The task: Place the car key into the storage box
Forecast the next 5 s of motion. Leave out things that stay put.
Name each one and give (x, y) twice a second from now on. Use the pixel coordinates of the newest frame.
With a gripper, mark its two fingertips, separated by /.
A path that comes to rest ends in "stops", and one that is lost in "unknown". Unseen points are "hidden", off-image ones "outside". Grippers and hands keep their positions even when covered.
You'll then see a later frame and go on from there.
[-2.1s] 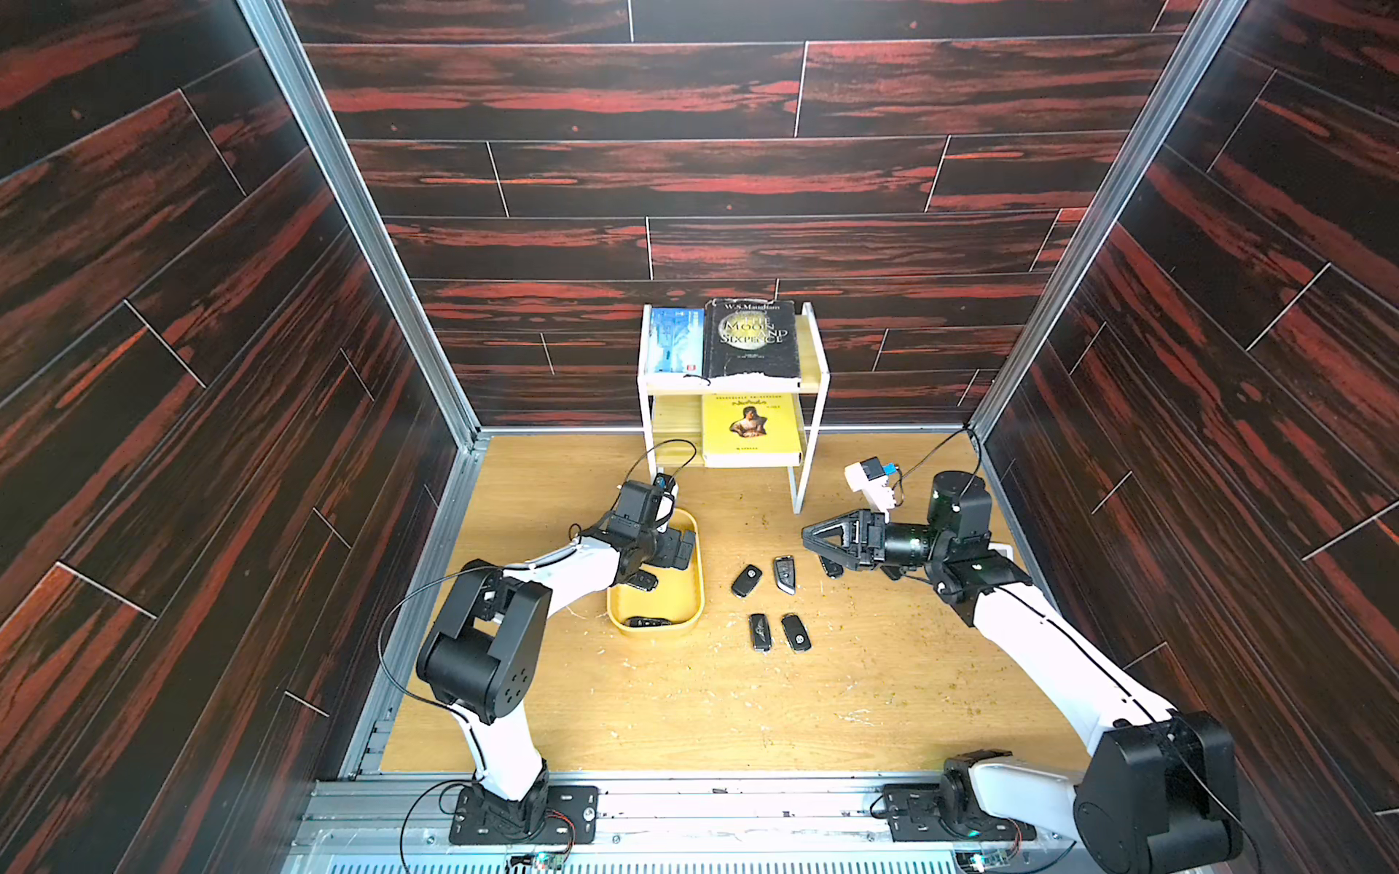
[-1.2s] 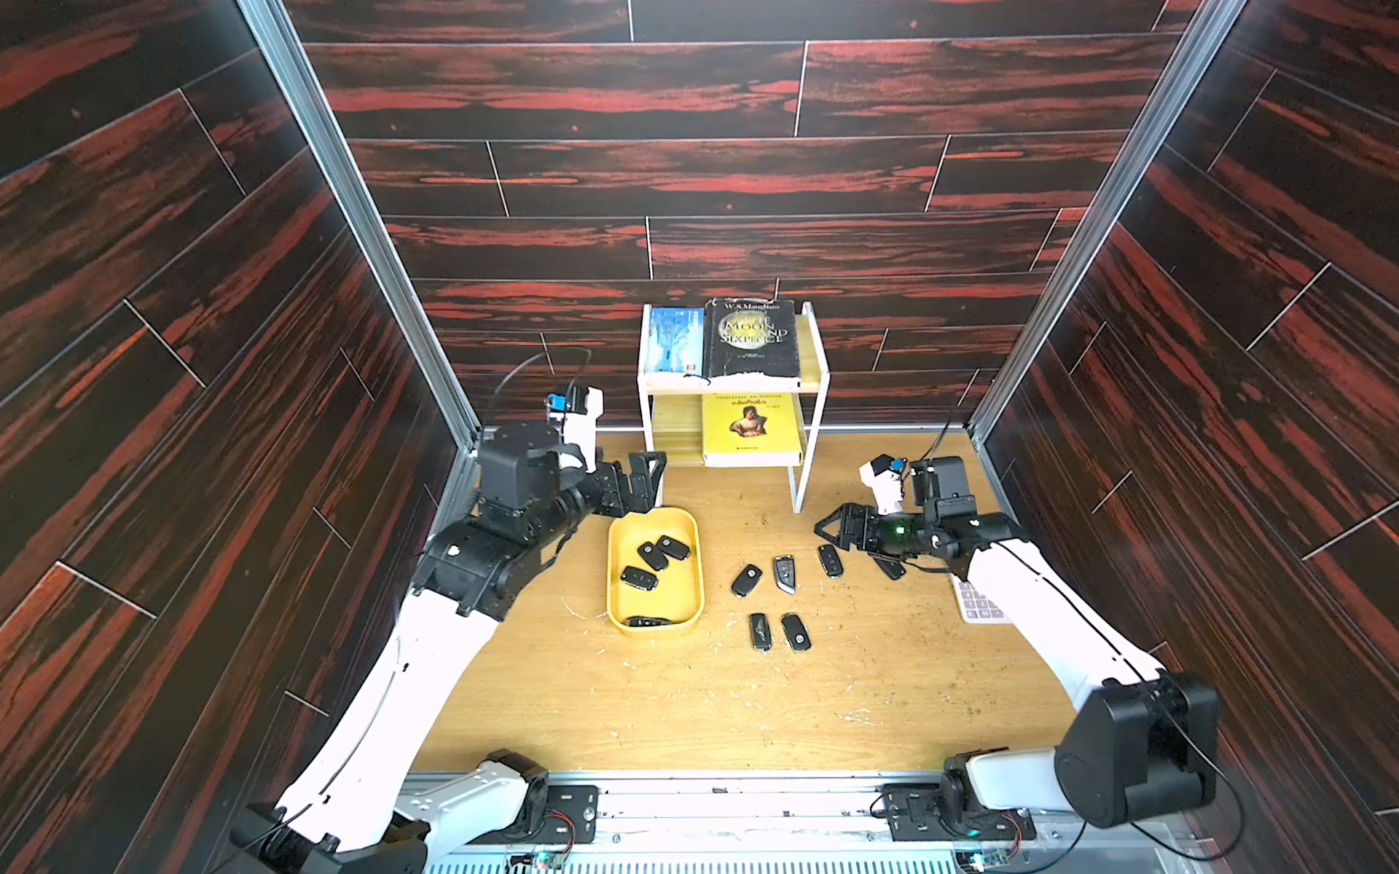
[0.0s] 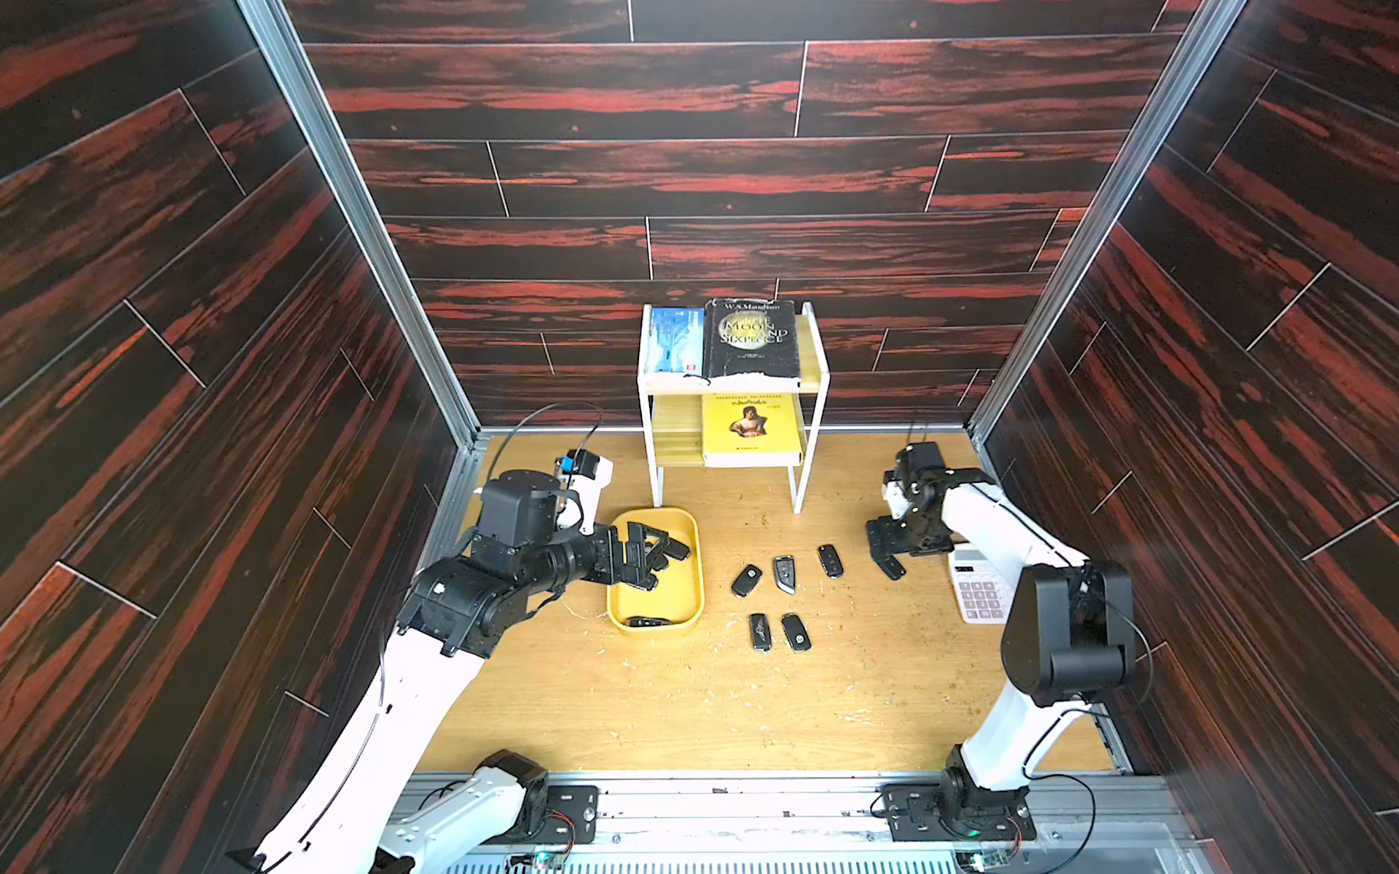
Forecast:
black car key: (888, 564) (888, 564) (888, 564) (890, 563) (885, 555) (866, 540) (833, 528) (829, 524) (833, 524) (829, 527) (809, 538)
robot's left gripper: (612, 532)/(666, 538) (613, 535)/(666, 542) (615, 537)/(666, 544) (613, 538)/(666, 545) (612, 541)/(663, 545) (622, 559)/(671, 566) (703, 566)/(742, 574) (801, 541)/(823, 540) (776, 520)/(805, 525) (732, 537)/(771, 583) (729, 550)/(759, 605)
robot's right gripper: (874, 554)/(920, 549) (874, 555)/(913, 550) (876, 574)/(910, 570) (878, 570)/(904, 567) (881, 567)/(898, 565) (859, 510)/(874, 512) (825, 538)/(835, 539) (823, 537)/(830, 536) (826, 535)/(833, 534) (823, 532)/(829, 532) (802, 548)/(804, 546)

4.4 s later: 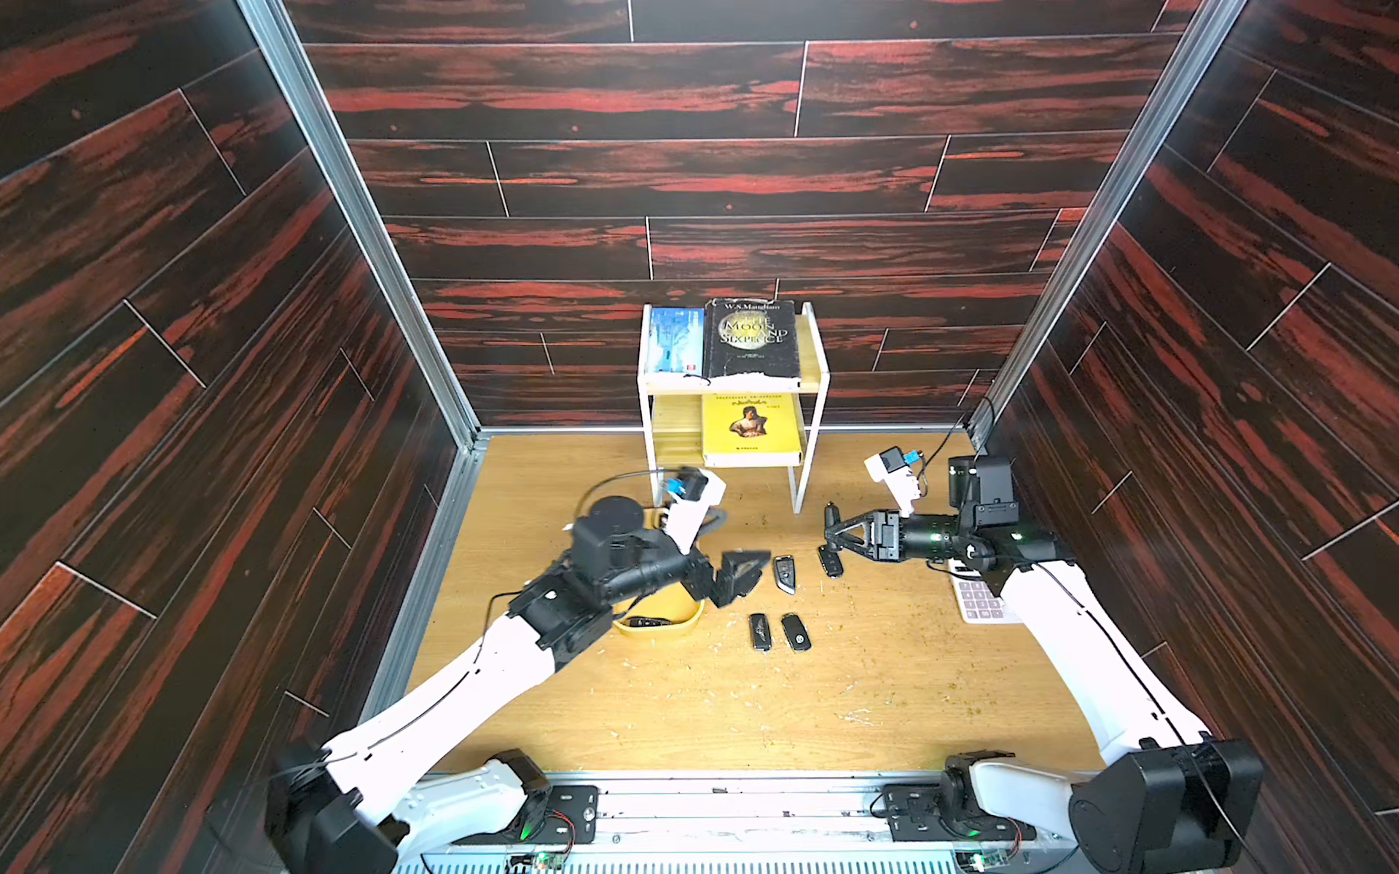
black car key: (833, 524) (813, 535) (790, 551) (787, 556) (786, 560) (782, 564) stops
robot's left gripper: (727, 516)/(768, 555) (726, 552)/(759, 610) (745, 538)/(770, 593) (772, 537)/(792, 598) (770, 531)/(791, 595) (769, 529)/(790, 593) (777, 532)/(793, 588) (778, 541)/(791, 588) (769, 531)/(788, 589) stops
robot's right gripper: (825, 533)/(832, 533) (808, 543)/(811, 541) (786, 557)/(787, 556) (774, 563)/(774, 562) stops

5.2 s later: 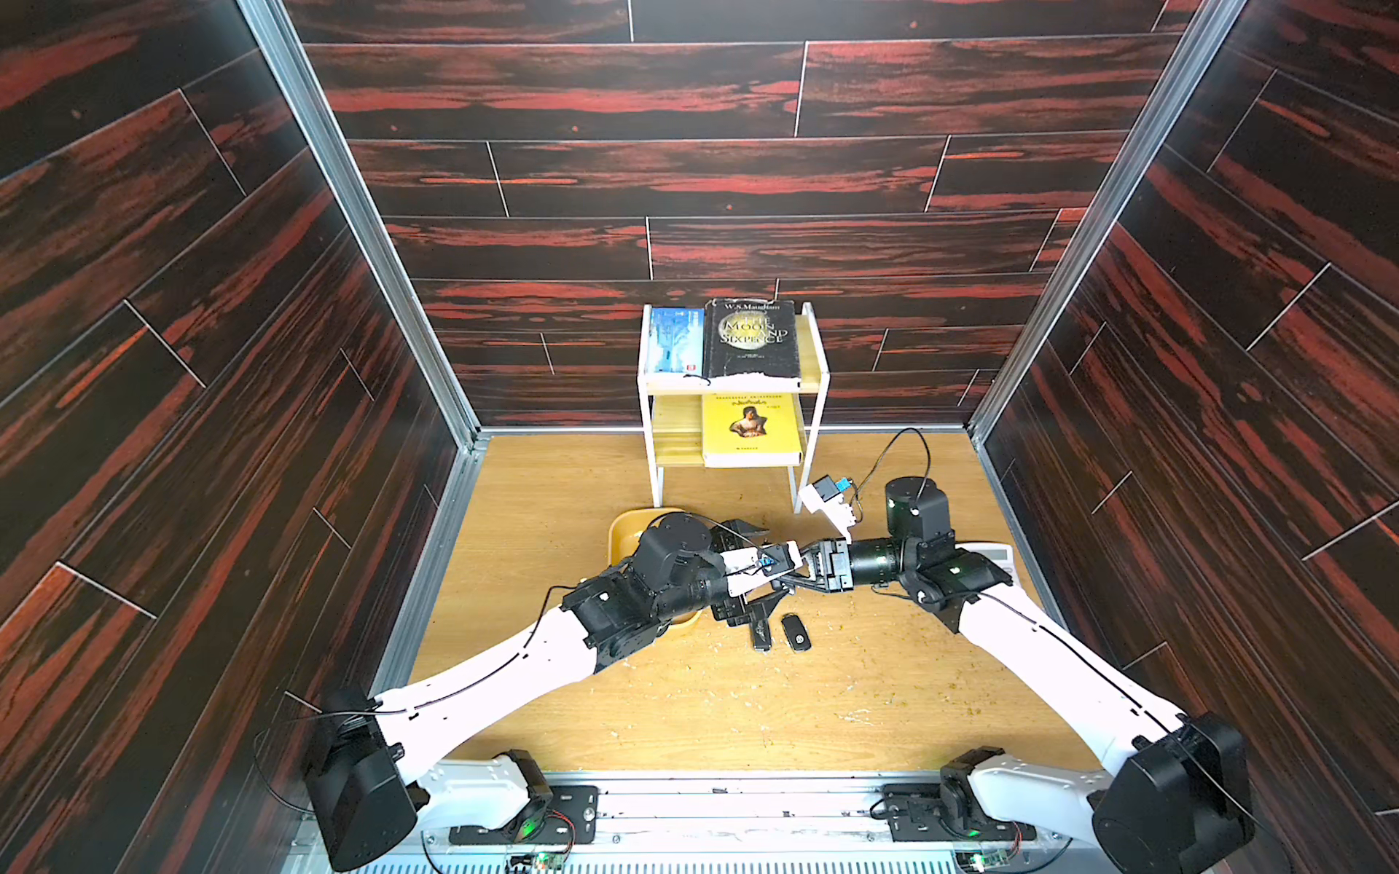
black car key: (774, 570) (773, 570) (772, 570) (771, 570) (748, 565) (694, 559) (653, 569) (654, 580) (665, 583) stops
robot's left gripper: (766, 531)/(784, 588) (766, 535)/(783, 591) (768, 541)/(783, 591) (767, 545)/(781, 596) (759, 548)/(776, 597) (675, 517)/(708, 551) (617, 547)/(655, 569) (632, 578)/(667, 596) (642, 579)/(676, 596) (652, 582)/(685, 597) (651, 574)/(692, 593)
robot's right gripper: (768, 572)/(770, 572) (768, 572)/(770, 572) (768, 573)/(770, 573) (766, 572)/(771, 573) (766, 566)/(774, 566) (790, 534)/(799, 538) (790, 547)/(795, 549) stops

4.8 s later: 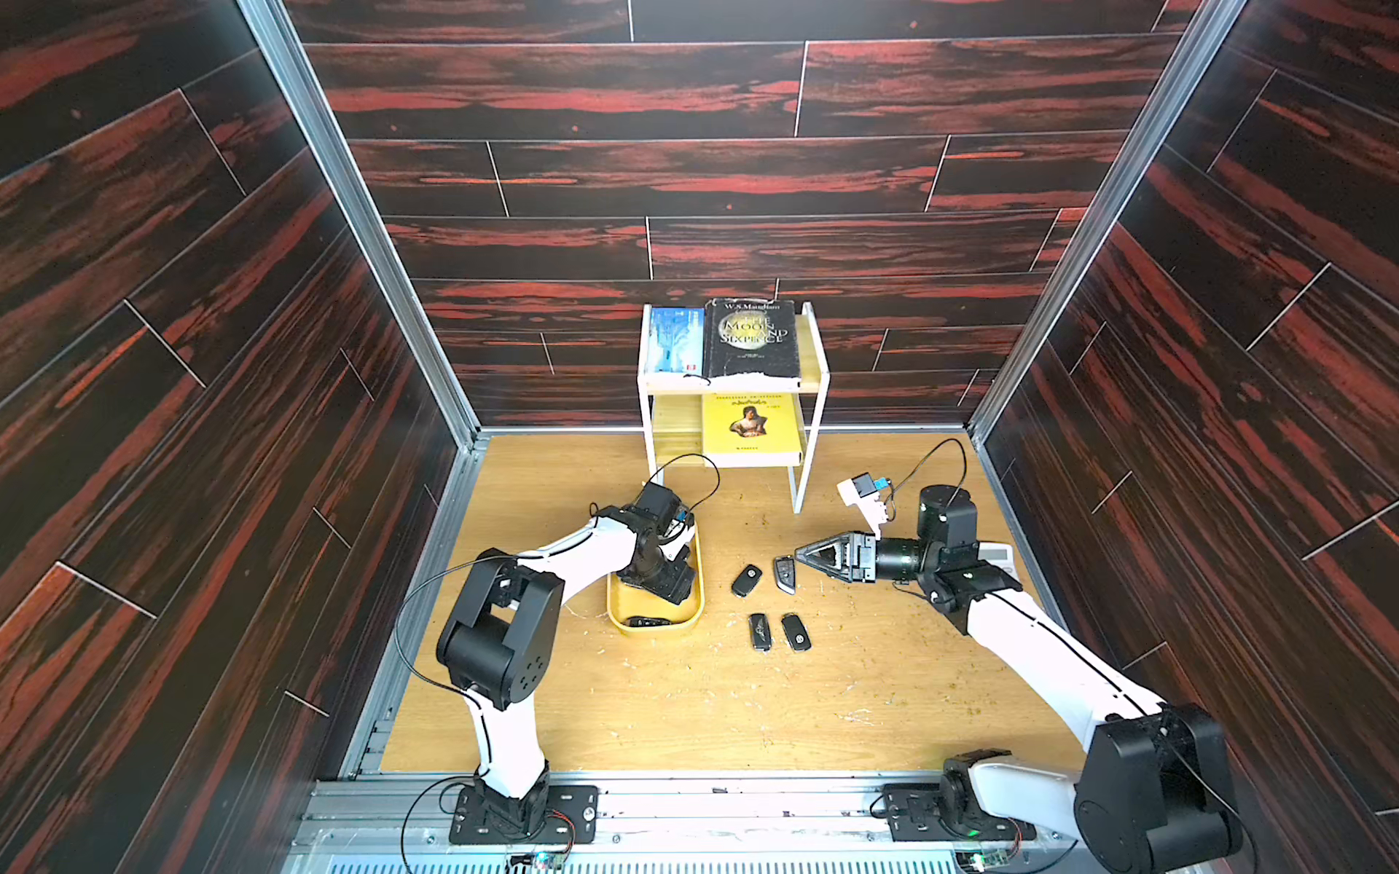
black car key: (831, 559) (831, 559) (831, 559) (831, 559) (831, 559) (830, 560) (829, 561) (825, 560) (778, 551) (696, 550) (672, 555)
robot's left gripper: (654, 579)/(687, 595) (651, 573)/(693, 593) (641, 540)/(688, 562) (616, 496)/(672, 499) (565, 513)/(610, 501) (564, 538)/(618, 521) (576, 566)/(613, 547) (575, 560)/(618, 540) (567, 567)/(611, 548) (580, 584)/(616, 567) (593, 567)/(610, 558)
robot's right gripper: (796, 554)/(801, 555) (799, 552)/(806, 553) (795, 501)/(816, 512) (804, 519)/(854, 519) (827, 568)/(874, 561) (814, 574)/(855, 567) (814, 560)/(838, 557) (820, 566)/(837, 564) (765, 542)/(783, 536) (683, 548)/(701, 540) (661, 557)/(678, 548)

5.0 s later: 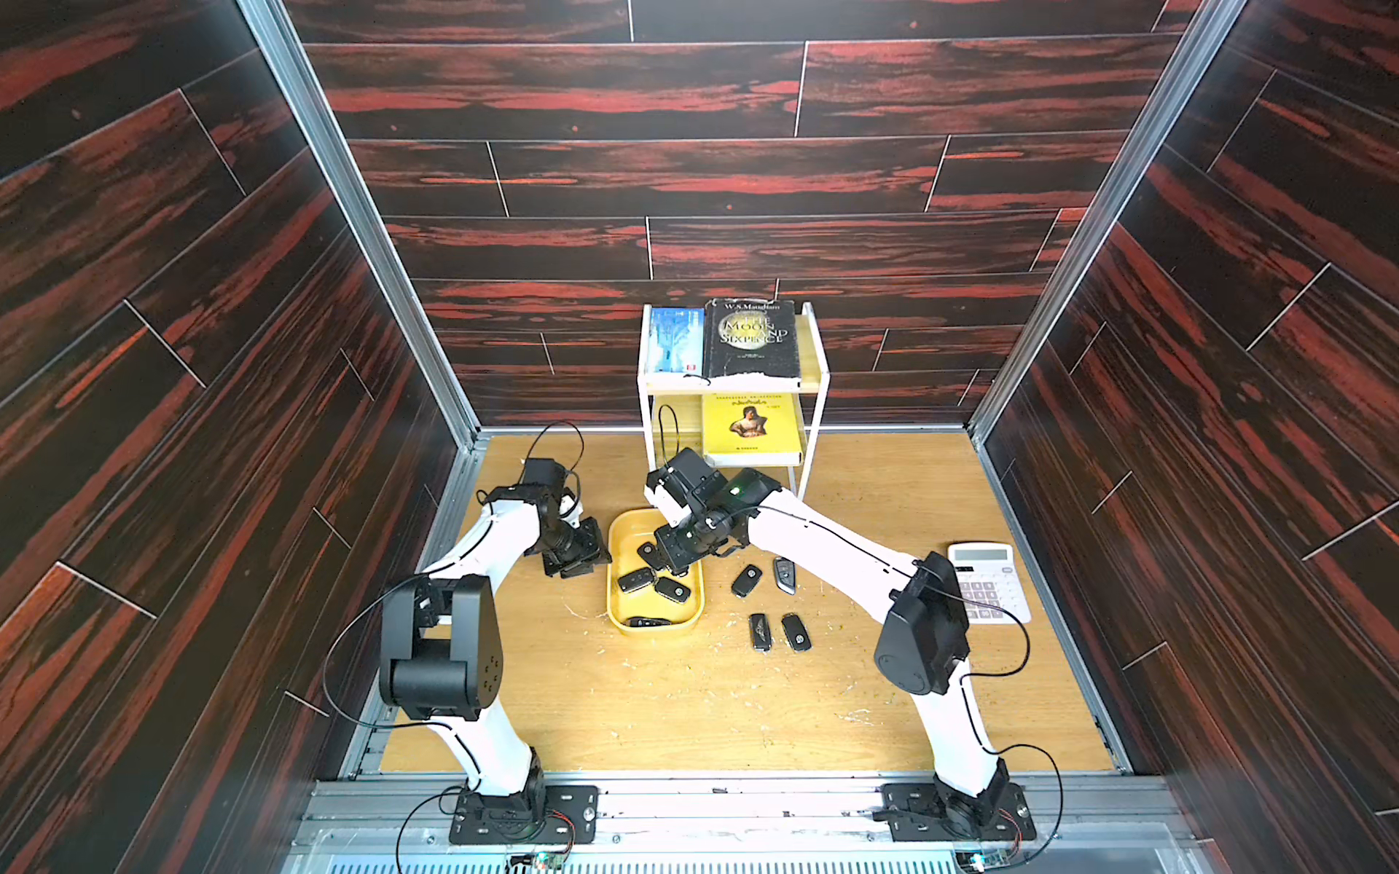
black car key: (671, 555) (654, 559) (642, 557) (630, 555) stops
robot's left gripper: (593, 568)/(610, 559) (599, 574)/(616, 565) (604, 575)/(618, 568) (605, 574)/(618, 567) (605, 574)/(618, 567) (604, 575)/(618, 568) (606, 576)/(620, 569) (611, 582)/(625, 575) (614, 581)/(628, 575) (606, 585)/(639, 571) (600, 579)/(645, 561)
robot's right gripper: (661, 557)/(677, 549) (646, 562)/(662, 554) (629, 566)/(644, 558) (621, 556)/(636, 550) (620, 558)/(635, 552) (615, 555)/(655, 538) (622, 552)/(661, 535) (678, 556)/(723, 536) (760, 602)/(803, 590) (765, 596)/(808, 587) (766, 582)/(806, 576)

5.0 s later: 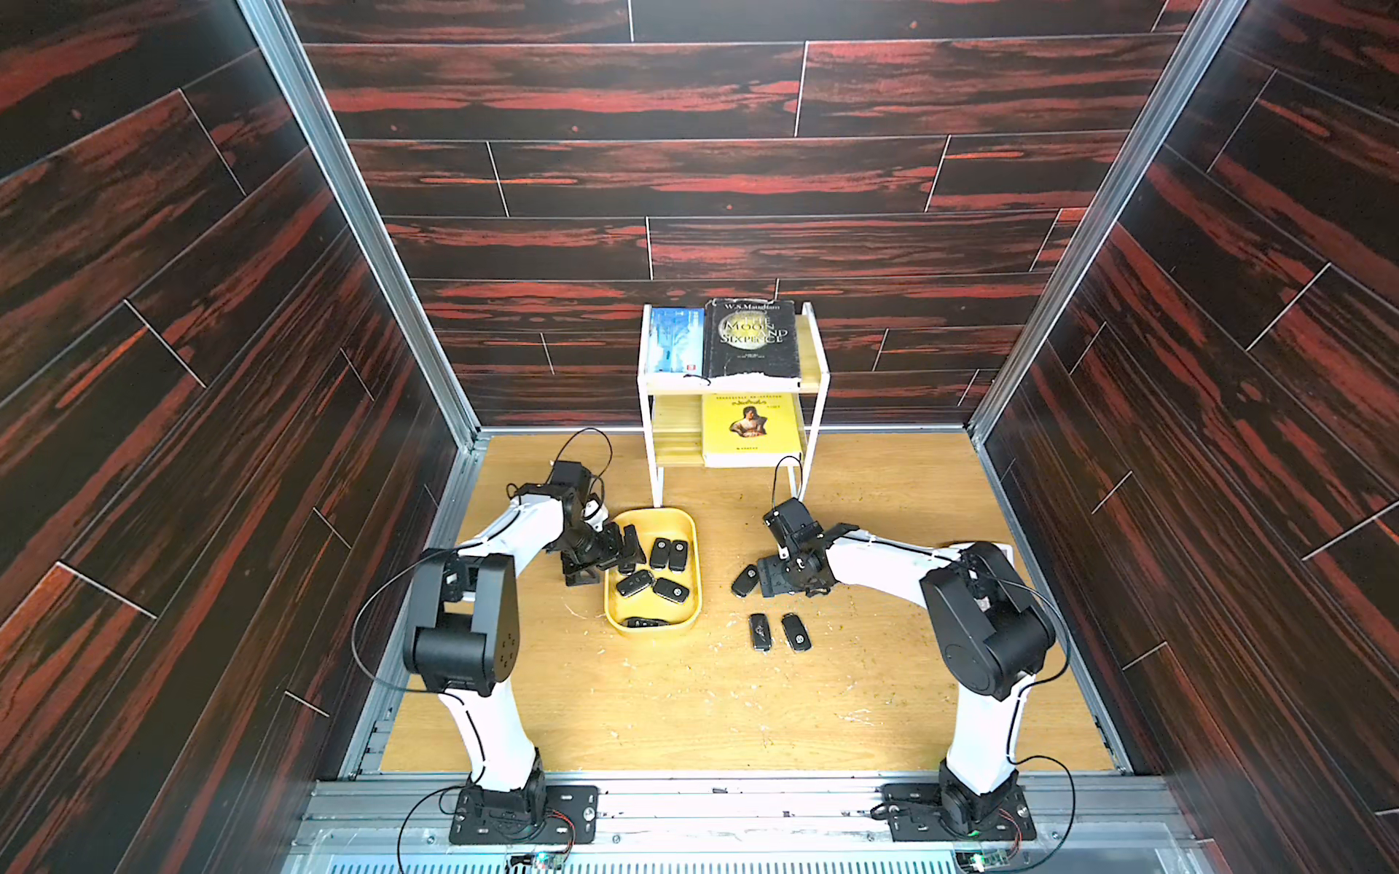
silver and black car key: (785, 572) (785, 575) (785, 575) (764, 571) (730, 565) (695, 558) (685, 562) (677, 575) (667, 575) stops
robot's left gripper: (600, 579)/(645, 561) (584, 524)/(631, 506) (580, 577)/(628, 556) (580, 638)/(628, 610) (599, 625)/(625, 606) (610, 617)/(628, 604) (616, 620)/(626, 612) stops
robot's right gripper: (766, 582)/(806, 576) (772, 576)/(797, 572) (775, 576)/(794, 573) (776, 572)/(796, 569) (728, 552)/(748, 547) (683, 555)/(701, 548) (674, 567)/(693, 561) (664, 584)/(682, 576) (658, 575)/(677, 567) (648, 572)/(681, 558) (642, 567)/(684, 549)

